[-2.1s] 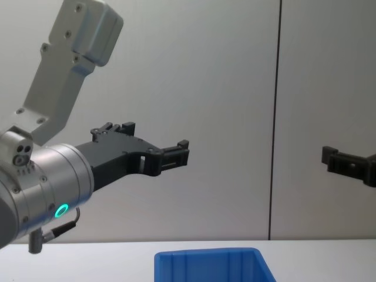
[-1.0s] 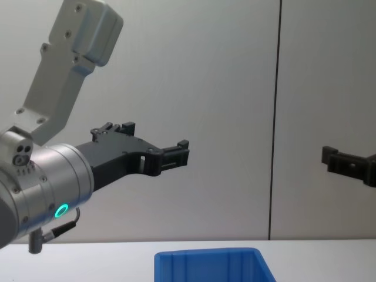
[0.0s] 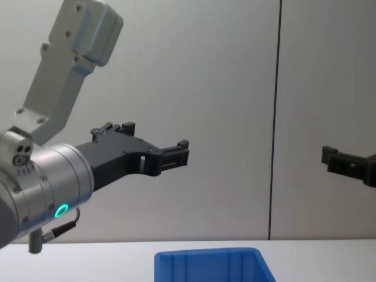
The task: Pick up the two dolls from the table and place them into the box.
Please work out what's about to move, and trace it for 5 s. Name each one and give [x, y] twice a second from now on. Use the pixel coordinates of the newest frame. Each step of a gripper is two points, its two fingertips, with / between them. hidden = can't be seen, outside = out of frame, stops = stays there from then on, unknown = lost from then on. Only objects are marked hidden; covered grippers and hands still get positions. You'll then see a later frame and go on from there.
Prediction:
blue toy: hidden hidden hidden hidden hidden hidden hidden hidden [369, 277] [344, 233] [293, 211]
robot's right gripper: [323, 157]/[374, 147] [324, 162]/[375, 152] [336, 187]/outside [354, 223]/outside [363, 266]/outside outside outside outside outside [333, 248]/[345, 241] [282, 225]/[291, 218]

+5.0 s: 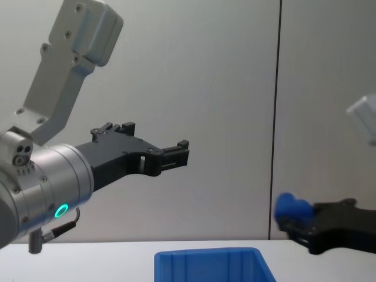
robot's left gripper: [131, 126]/[181, 144] [131, 126]/[181, 144] [131, 126]/[181, 144] [131, 126]/[181, 144] [131, 126]/[181, 144] [125, 133]/[175, 149] [105, 154]/[155, 167] [80, 194]/[130, 205] [57, 239]/[109, 247] [48, 272]/[101, 278] outside
robot's right gripper: [282, 225]/[291, 218] [217, 232]/[242, 208] [207, 234]/[239, 204] [245, 228]/[280, 203] [298, 220]/[339, 202] [330, 215]/[375, 200] [340, 214]/outside [343, 214]/outside stops

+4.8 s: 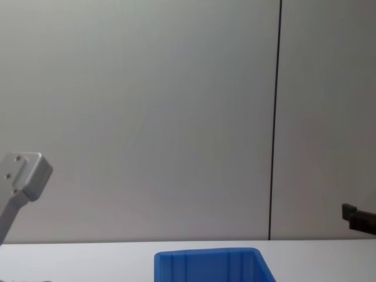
brown toy animal: hidden hidden hidden hidden [84, 281] [93, 246] [142, 206] [170, 264] hidden hidden hidden
robot's left gripper: outside outside outside outside outside [84, 227]/[100, 233] [128, 183]/[144, 189] [173, 179]/[192, 186] [173, 180]/[210, 194] [131, 178]/[174, 195] [105, 178]/[149, 196]

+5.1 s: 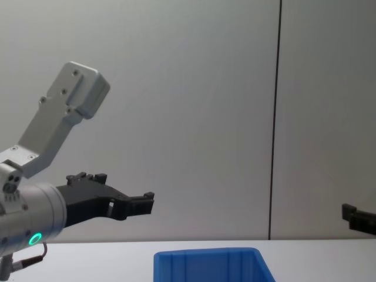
robot's left gripper: [103, 178]/[147, 196] [97, 178]/[142, 196] stops
robot's right gripper: [344, 214]/outside [346, 223]/outside [349, 252]/outside outside outside outside outside outside outside outside outside

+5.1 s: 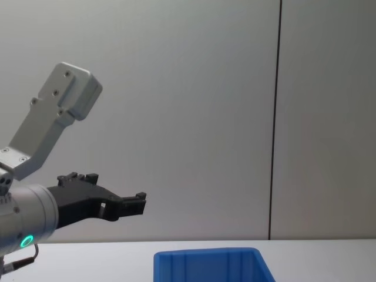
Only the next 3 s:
pink toy pig: hidden [318, 258] [269, 221] hidden hidden hidden hidden
robot's right gripper: outside [315, 271]/[332, 264] [266, 233]/[281, 224] [208, 232]/[237, 209] [213, 232]/[251, 204] [239, 226]/[278, 201] [247, 224]/[287, 200]

